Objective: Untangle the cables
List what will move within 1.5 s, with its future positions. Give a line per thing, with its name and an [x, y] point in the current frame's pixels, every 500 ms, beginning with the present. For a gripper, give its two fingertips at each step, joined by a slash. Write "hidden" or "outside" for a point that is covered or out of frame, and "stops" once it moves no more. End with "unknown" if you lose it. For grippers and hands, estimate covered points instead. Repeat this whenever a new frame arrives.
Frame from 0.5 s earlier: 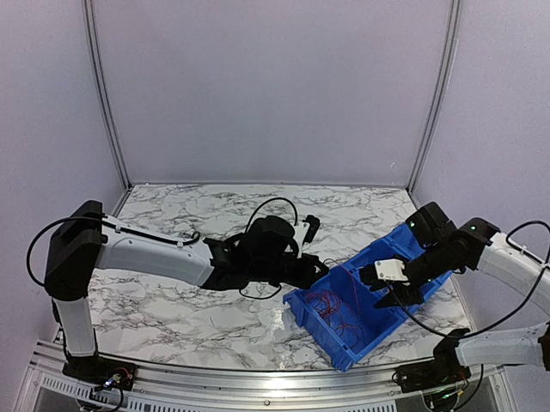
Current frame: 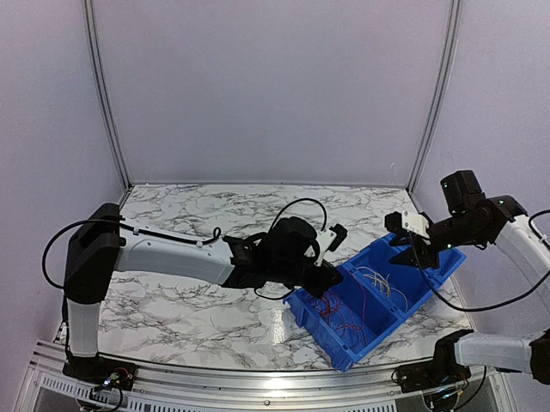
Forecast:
robot's left gripper: [342, 280]/[342, 280] [337, 298]/[337, 299] [325, 274]/[333, 295] [242, 202]/[263, 222]
robot's right gripper: [390, 261]/[391, 244] [383, 222]/[386, 210] [377, 218]/[382, 206] [383, 181]/[398, 170]

